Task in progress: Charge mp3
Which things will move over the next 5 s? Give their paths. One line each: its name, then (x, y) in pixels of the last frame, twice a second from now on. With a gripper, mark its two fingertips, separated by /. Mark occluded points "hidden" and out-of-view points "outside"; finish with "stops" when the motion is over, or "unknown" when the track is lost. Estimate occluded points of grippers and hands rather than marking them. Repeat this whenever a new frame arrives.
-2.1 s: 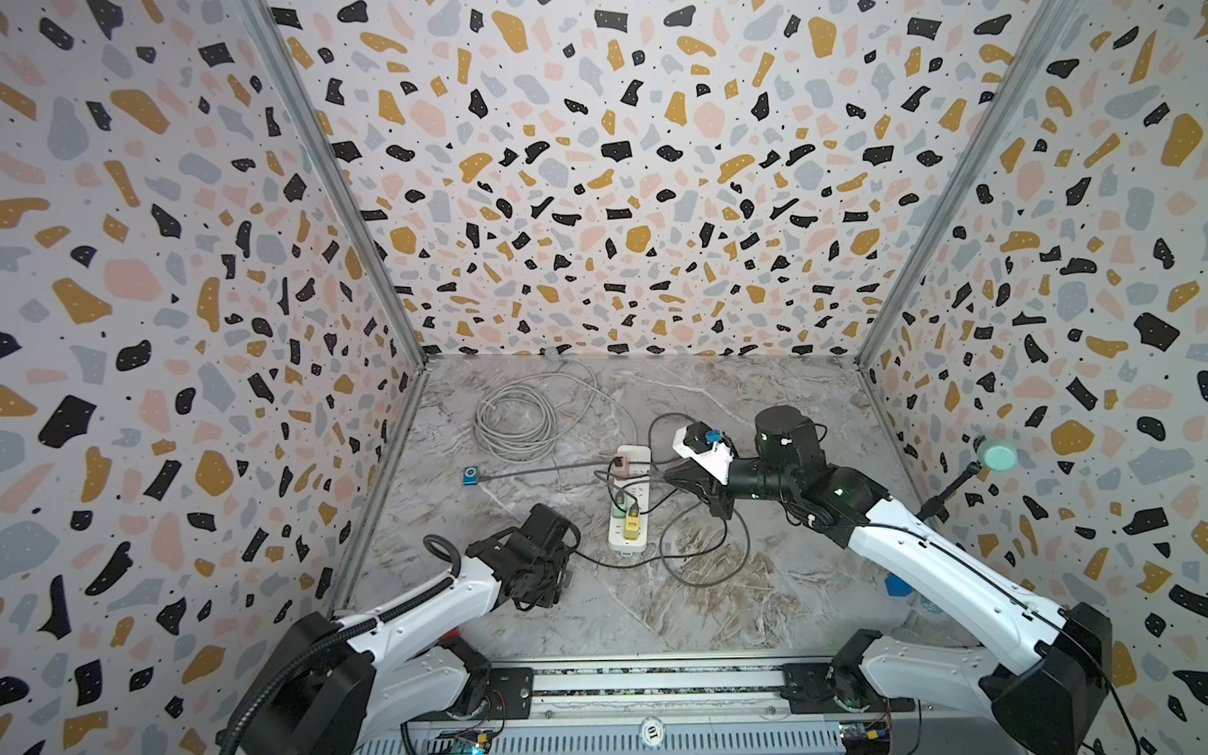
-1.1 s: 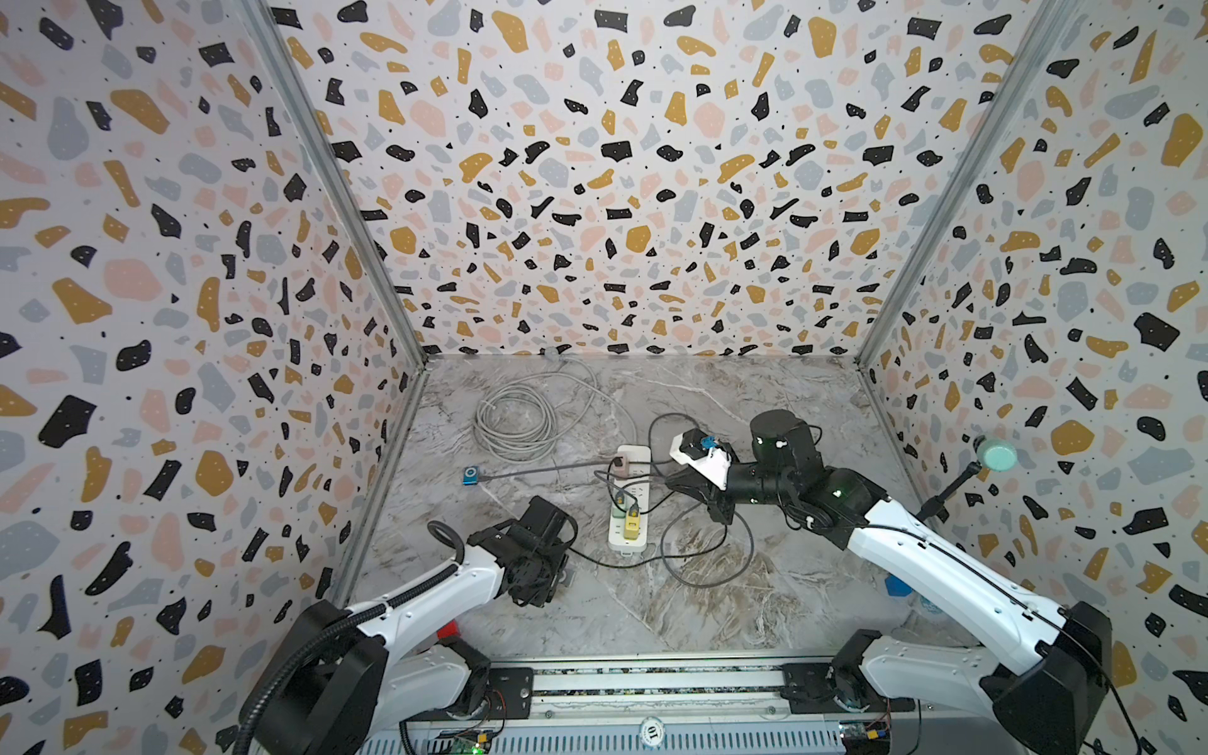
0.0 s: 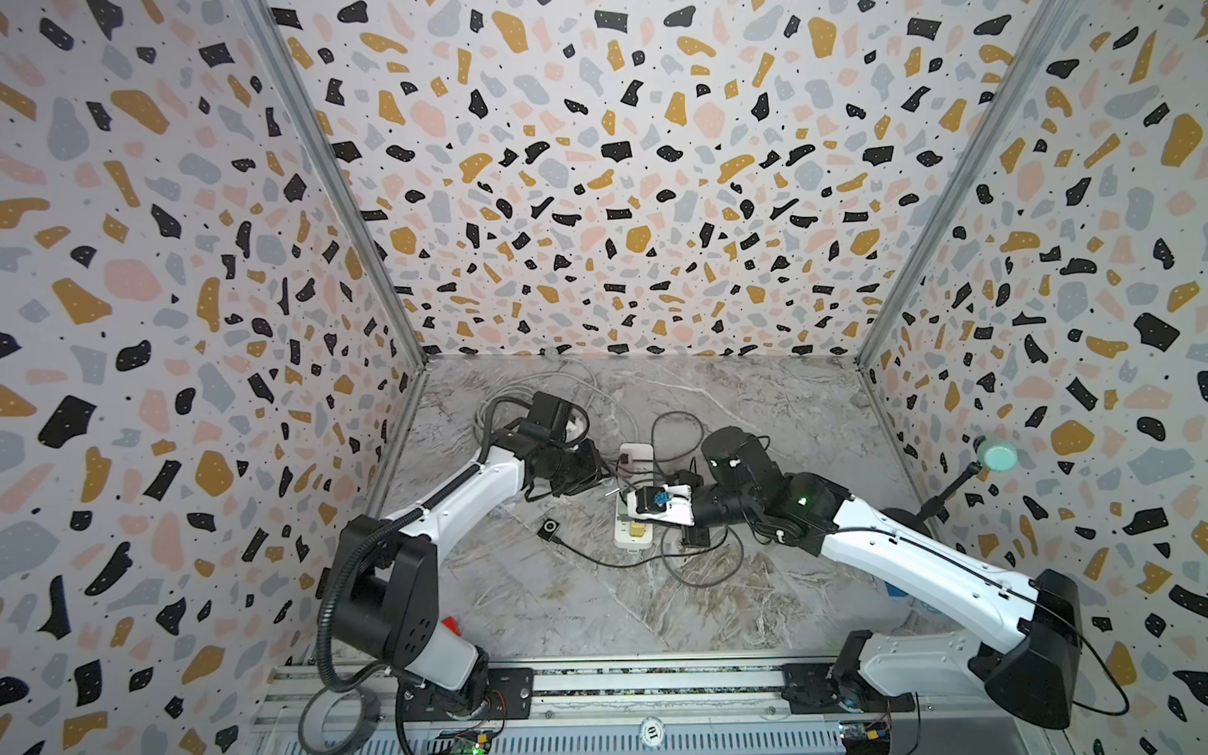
silver mp3 player: (613, 485) (606, 495) (602, 500) (604, 500) (604, 500) (596, 539) (632, 599) hidden hidden hidden hidden
robot's left gripper: (602, 481)/(611, 476) (588, 490)/(597, 487) (590, 498)/(599, 494) (597, 498)/(605, 494) (598, 498)/(606, 495) (598, 497)/(606, 494) (601, 494)/(602, 494) (582, 540)/(606, 535) (619, 604)/(650, 618) (624, 606)/(648, 627) (632, 603)/(650, 620)
robot's right gripper: (637, 519)/(637, 517) (623, 503)/(622, 501) (618, 505)/(617, 503) (624, 503)/(623, 501) (626, 501)/(625, 499) (625, 505)/(625, 503) (625, 508)/(625, 506) (656, 495)/(656, 493) (666, 490)/(667, 488) (679, 492)/(679, 490) (684, 491)/(684, 489)

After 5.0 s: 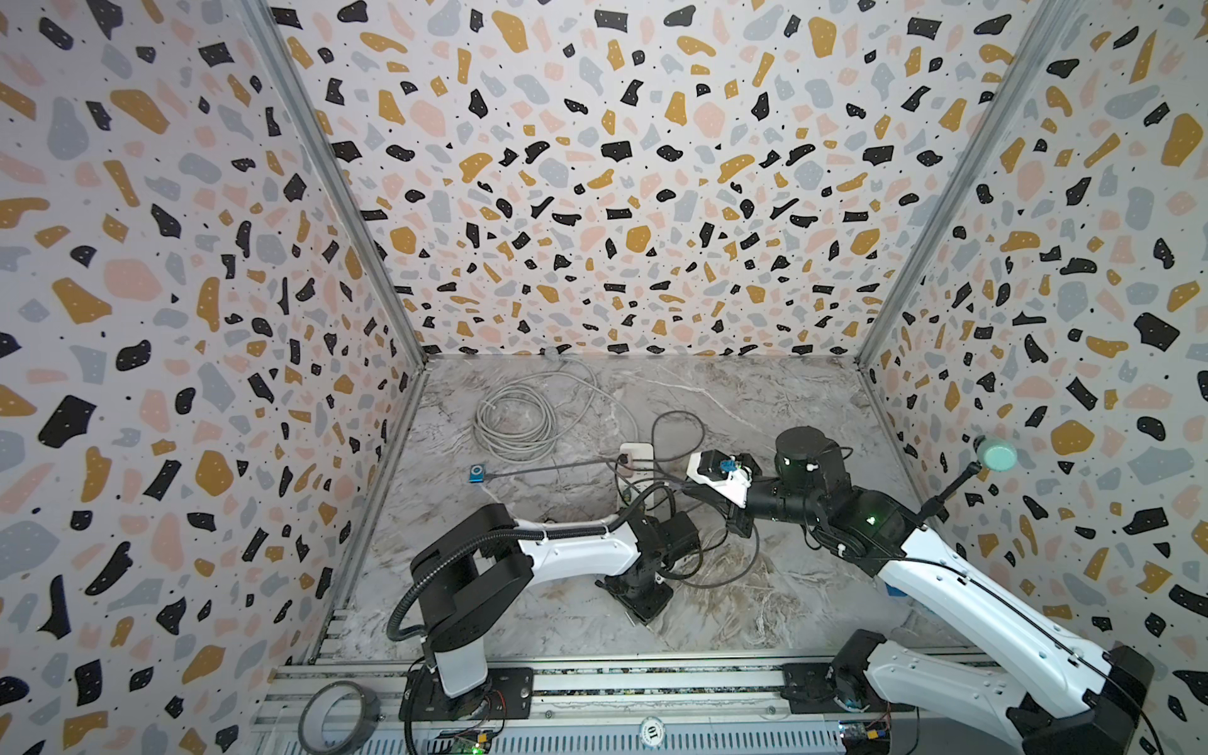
silver mp3 player: hidden (634, 613) hidden (613, 536) (620, 523) (623, 517) (624, 516) (625, 515) (625, 515) hidden hidden
robot's left gripper: (632, 603)/(650, 620) (634, 605)/(645, 616) (635, 584)/(647, 589) (601, 541)/(612, 540) (608, 519)/(617, 515) stops
robot's right gripper: (684, 491)/(684, 489) (685, 490)/(685, 488) (685, 491)/(686, 489) (672, 484)/(672, 481) (644, 518)/(644, 516) (642, 519)/(641, 517) (640, 523)/(640, 521) stops

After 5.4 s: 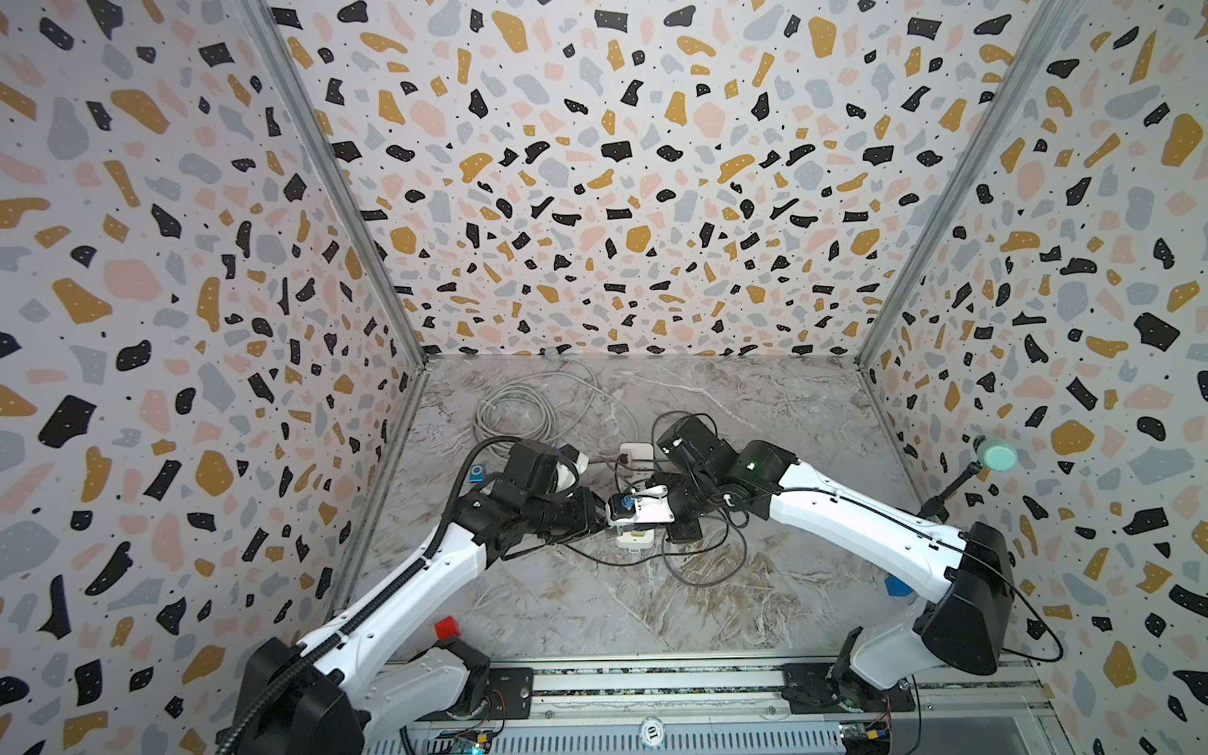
robot's left gripper: (609, 522)/(619, 518) (603, 520)/(614, 516) (599, 519)/(610, 515) (598, 519)/(609, 515) (595, 518)/(606, 514) (593, 514)/(605, 510) (589, 511)/(601, 507) (592, 510)/(603, 505) (597, 504)/(608, 498) (596, 494)/(606, 488) (596, 492)/(606, 485)
robot's right gripper: (635, 530)/(634, 528) (628, 527)/(628, 525) (623, 524)/(623, 523) (622, 525)/(622, 523) (622, 523)/(622, 521) (619, 520)/(619, 518) (612, 515)/(612, 513) (618, 516)/(618, 515) (623, 510)/(623, 509) (622, 501)/(622, 500) (623, 499)/(623, 497)

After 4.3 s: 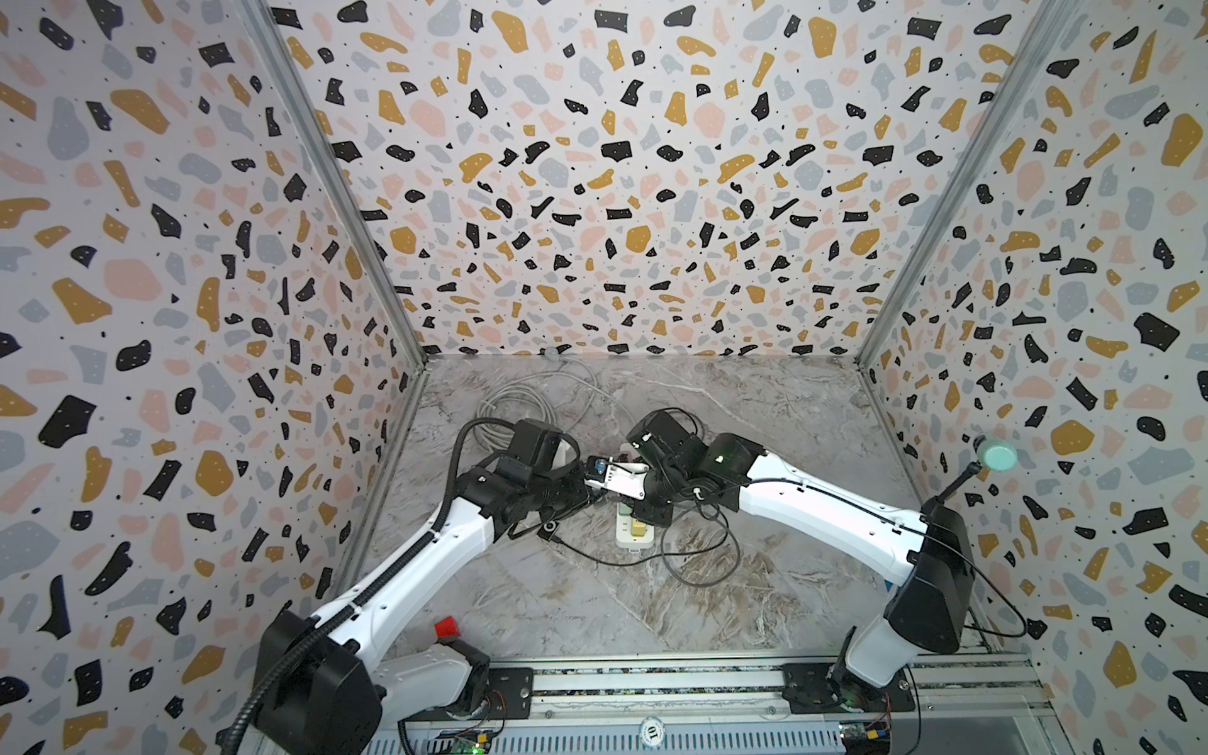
silver mp3 player: hidden hidden hidden (606, 491) (606, 491) (605, 492) (604, 493) hidden hidden hidden (579, 548)
robot's left gripper: (596, 497)/(606, 490) (595, 492)/(605, 485) (597, 490)/(608, 484) (598, 488)/(608, 482) (599, 487)/(609, 481) (600, 487)/(610, 481) (599, 488)/(609, 482) (596, 493)/(607, 488) (596, 495)/(607, 490) (592, 502)/(602, 499) (566, 562)/(578, 558)
robot's right gripper: (621, 503)/(621, 501) (622, 499)/(622, 497) (624, 498)/(624, 496) (626, 497)/(626, 495) (628, 498)/(628, 496) (628, 498)/(628, 496) (625, 497)/(626, 495) (620, 499)/(620, 497) (619, 501)/(619, 499) (616, 508)/(616, 507) (643, 521)/(643, 519)

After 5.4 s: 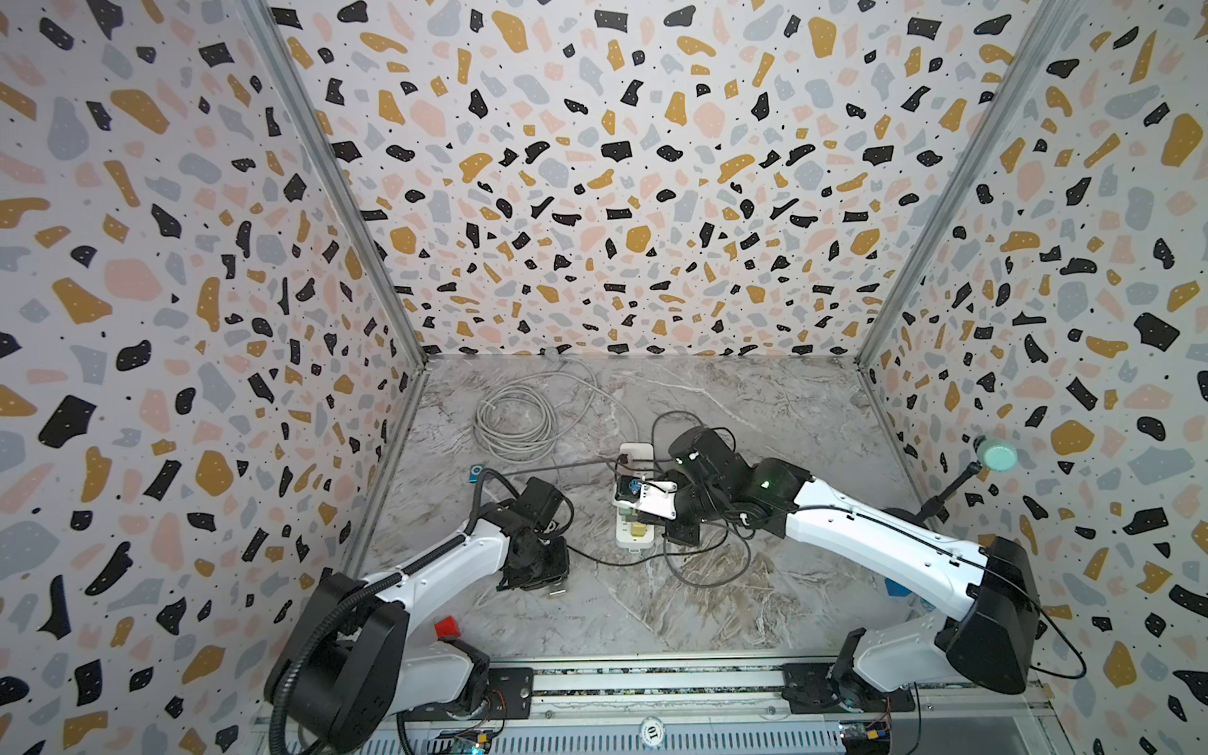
grey charging cable: (695, 512) (691, 506) (687, 502) (687, 502) (687, 502) (686, 495) (685, 490) stops
robot's left gripper: (551, 582)/(564, 578) (581, 482)/(609, 466) (619, 430)/(625, 414) (636, 450)/(641, 437) (639, 448)/(640, 446) (641, 426)/(641, 424) (639, 402)/(639, 400) stops
robot's right gripper: (638, 521)/(638, 519) (649, 479)/(650, 477) (646, 455)/(647, 453) (645, 455)/(645, 453) (644, 458)/(645, 456) (654, 409)/(666, 402) (654, 420)/(652, 433) (659, 405)/(656, 417) (652, 409)/(650, 418) stops

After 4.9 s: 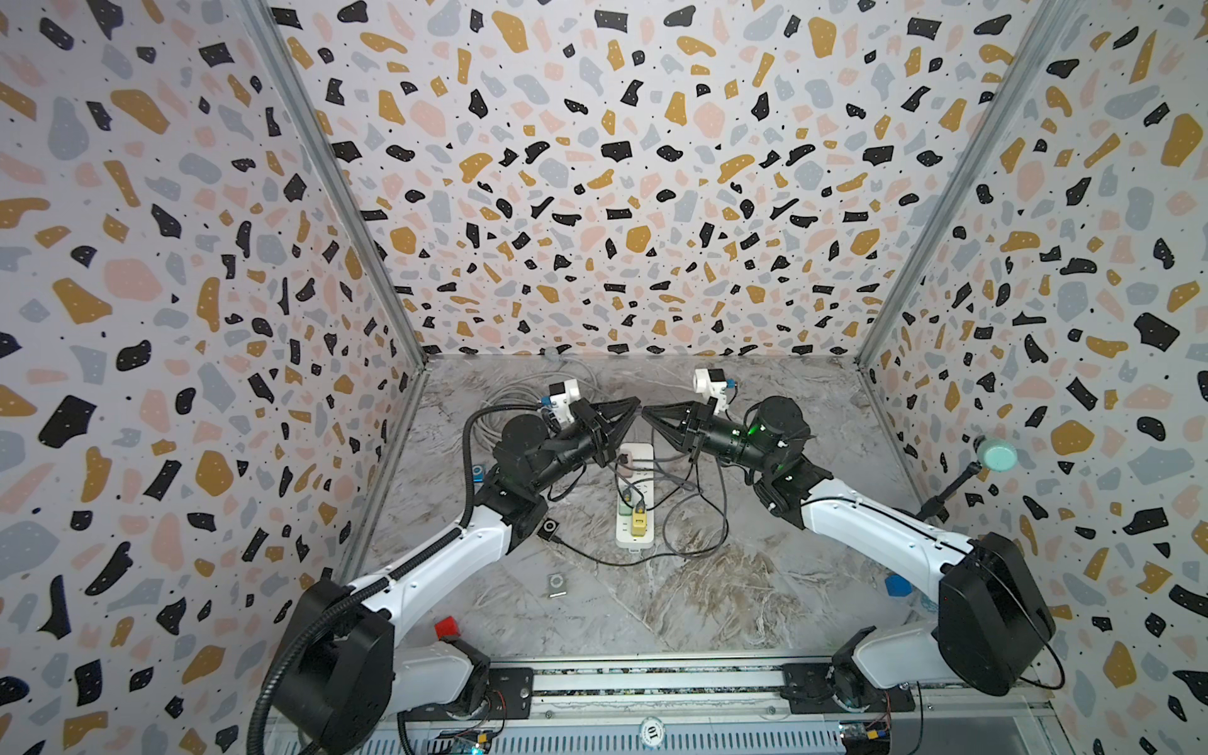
silver mp3 player: (557, 583) (557, 583) (557, 583) (557, 583) (563, 584) (566, 585) (566, 584) (565, 582) (565, 582) (599, 522) (650, 421)
grey charging cable: (683, 483) (683, 483) (690, 481) (701, 477) (706, 476) (706, 476) (706, 476) (706, 476) (706, 476) (705, 467) (704, 453)
robot's left gripper: (640, 406)/(640, 403) (642, 409)/(642, 407) (611, 440)/(627, 421) (530, 580)/(556, 570) (544, 584)/(566, 579) (555, 582)/(578, 576) (558, 582)/(578, 578) (555, 584)/(573, 582) (558, 584)/(571, 583) (593, 526)/(605, 523) (642, 413)/(648, 407)
robot's right gripper: (647, 411)/(646, 413) (649, 411)/(648, 413) (651, 422)/(651, 423) (683, 424)/(683, 425) (682, 428)/(682, 429) (682, 428)/(682, 430) (681, 428)/(682, 429) (681, 427)/(681, 428) (681, 427)/(682, 428) (679, 414)/(679, 415) (670, 374)/(671, 374)

